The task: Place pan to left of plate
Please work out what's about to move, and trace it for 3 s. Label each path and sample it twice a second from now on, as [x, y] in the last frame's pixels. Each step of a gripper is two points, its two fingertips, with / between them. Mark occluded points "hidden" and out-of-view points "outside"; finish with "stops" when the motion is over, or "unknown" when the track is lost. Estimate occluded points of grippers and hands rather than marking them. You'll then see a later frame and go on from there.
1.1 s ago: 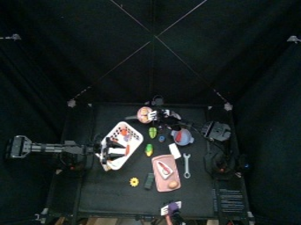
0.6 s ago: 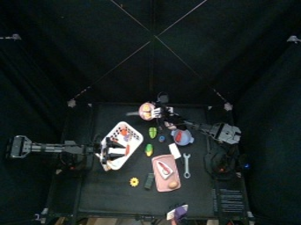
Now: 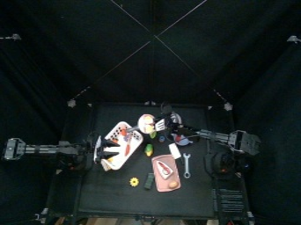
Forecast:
pink toy pan with food: [145, 124] [143, 151] [142, 166] [139, 166] stops
robot's right gripper: [152, 124]/[152, 124] [150, 148]/[150, 148] [148, 159]/[149, 159] [144, 159]/[144, 159] [144, 159]/[145, 159] [144, 162]/[144, 161] [142, 163]/[147, 160]

